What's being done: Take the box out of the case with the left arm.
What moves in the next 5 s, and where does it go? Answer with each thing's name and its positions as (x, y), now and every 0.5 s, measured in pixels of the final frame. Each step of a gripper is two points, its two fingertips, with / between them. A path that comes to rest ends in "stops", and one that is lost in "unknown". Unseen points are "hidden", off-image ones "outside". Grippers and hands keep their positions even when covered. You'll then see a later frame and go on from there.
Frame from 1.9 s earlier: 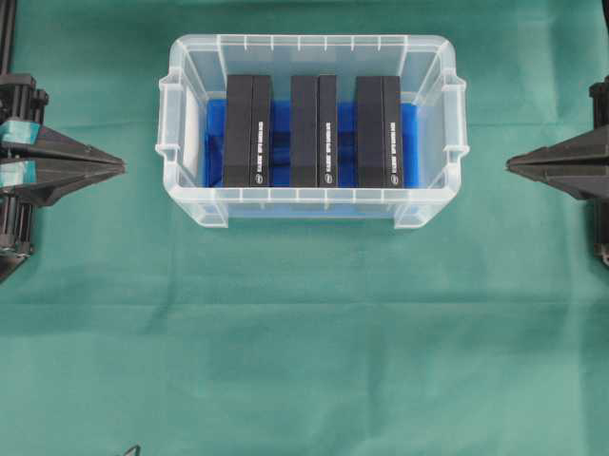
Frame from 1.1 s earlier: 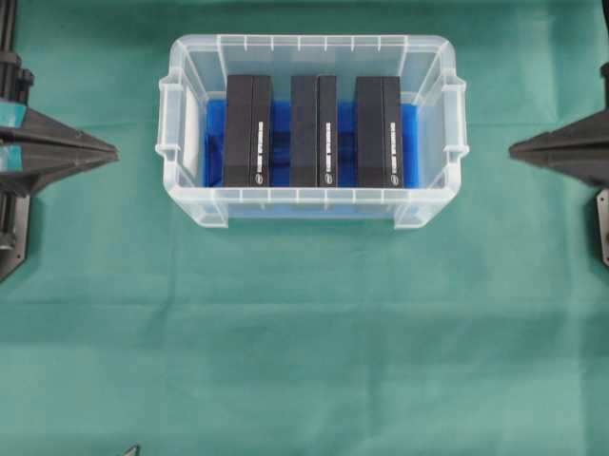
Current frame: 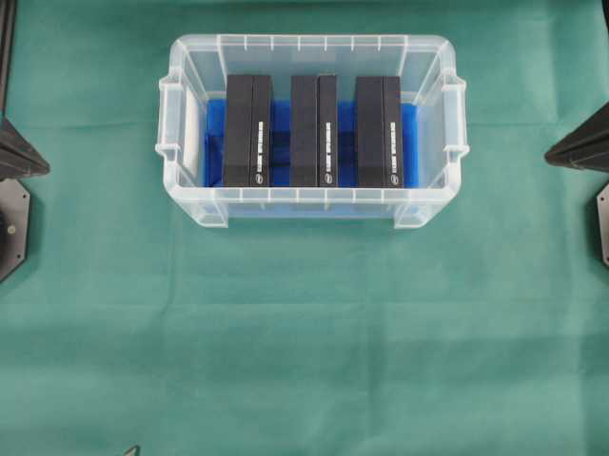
robot's left gripper: (39, 160)/(39, 161) (27, 165)/(27, 167) outside outside outside outside outside/(9, 89) outside/(5, 93) outside/(52, 84) (85, 68)/(161, 75) (185, 60)/(260, 68)
robot's right gripper: (560, 160)/(560, 156) (580, 172)/(580, 169) (581, 171)/(582, 167) (584, 171)/(585, 168) (587, 166)/(587, 162) (591, 164)/(591, 160) (587, 164)/(587, 161) (587, 164)/(588, 161) (589, 162)/(589, 159) stops

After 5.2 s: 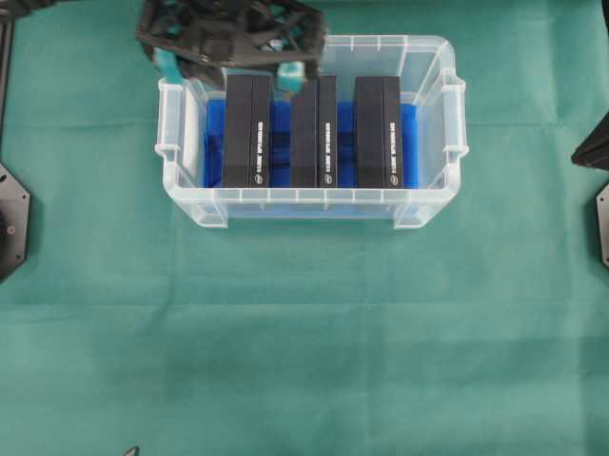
robot's left gripper: (221, 72)/(296, 81) (283, 79)/(357, 90) (287, 86)/(360, 97) (290, 86)/(363, 97) (290, 88)/(363, 99) (290, 88)/(362, 100) (290, 93)/(361, 105) (290, 105)/(358, 118) (289, 112)/(353, 124) (288, 120)/(350, 131) (287, 124)/(348, 134)

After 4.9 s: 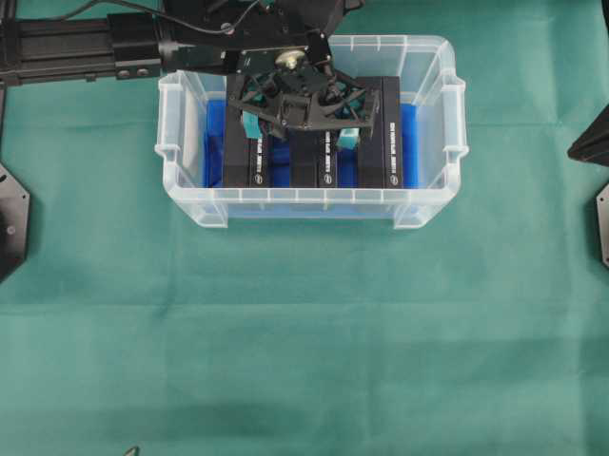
black camera box: (313, 135) (313, 135) (306, 134) (308, 125) (311, 104) (309, 88) (303, 82) (303, 82) (303, 82) (303, 98) (304, 115)
robot's left gripper: (287, 124)/(348, 135) (286, 125)/(344, 135) (288, 128)/(330, 134) (283, 117)/(327, 124) (295, 81)/(345, 88) (279, 44)/(334, 51) (278, 45)/(333, 52) stops

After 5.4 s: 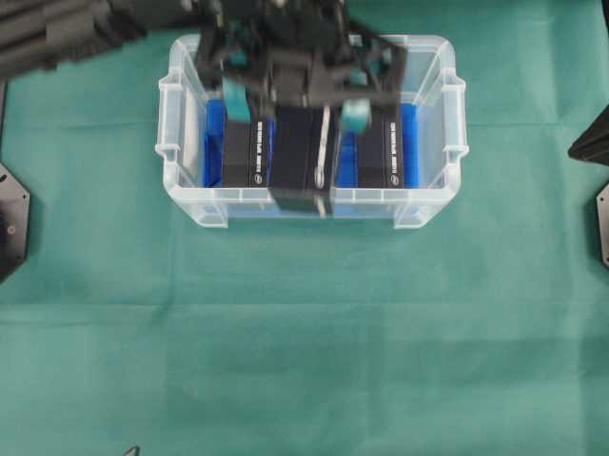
black camera box: (304, 128) (303, 261) (298, 320) (298, 324) (289, 316) (294, 316) (298, 318) stops
robot's left gripper: (285, 106)/(340, 115) (279, 237)/(336, 247) (269, 306)/(329, 313) (275, 310)/(327, 317) (272, 307)/(316, 311) (274, 309)/(317, 313) (278, 307)/(321, 313) (275, 308)/(338, 316) (270, 297)/(335, 303) (266, 276)/(339, 281) (269, 273)/(343, 278)
robot's right gripper: (587, 153)/(588, 150) (587, 154)/(588, 150) (587, 153)/(587, 150) (587, 154)/(588, 150) (587, 154)/(587, 150) (587, 154)/(587, 151) (587, 154)/(588, 150) (589, 154)/(590, 150) (591, 153)/(591, 150) (594, 152)/(595, 148) (601, 153)/(601, 149)

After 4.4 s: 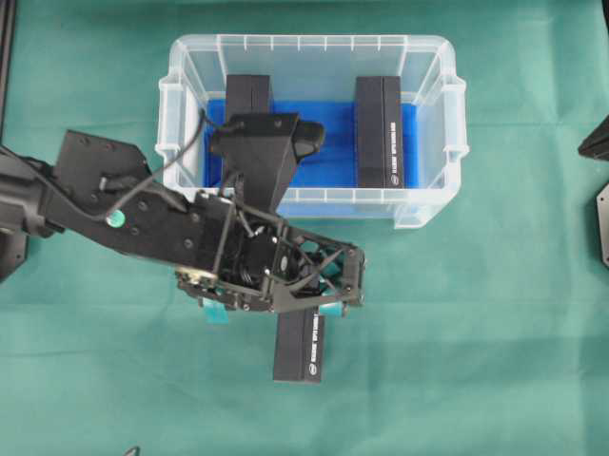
robot's left gripper: (267, 279)/(339, 283) (269, 272)/(343, 277) (218, 269)/(292, 278) (114, 284)/(185, 300) (60, 281)/(130, 295) (47, 182)/(116, 188) (23, 107)/(92, 113) (23, 102)/(92, 108) (34, 104)/(103, 108) (166, 88)/(236, 97) (211, 92)/(281, 104)

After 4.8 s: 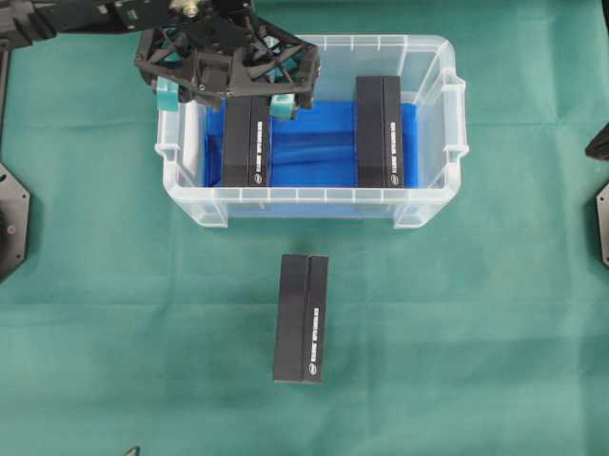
robot's left gripper: (214, 90)/(285, 102) (207, 96)/(276, 108) (206, 96)/(276, 109) (205, 97)/(275, 110) (207, 105)/(274, 118) (213, 115)/(276, 126) (221, 123)/(282, 133) (230, 129)/(289, 139) (240, 132)/(279, 138) (239, 132)/(279, 139) (234, 119)/(276, 127)

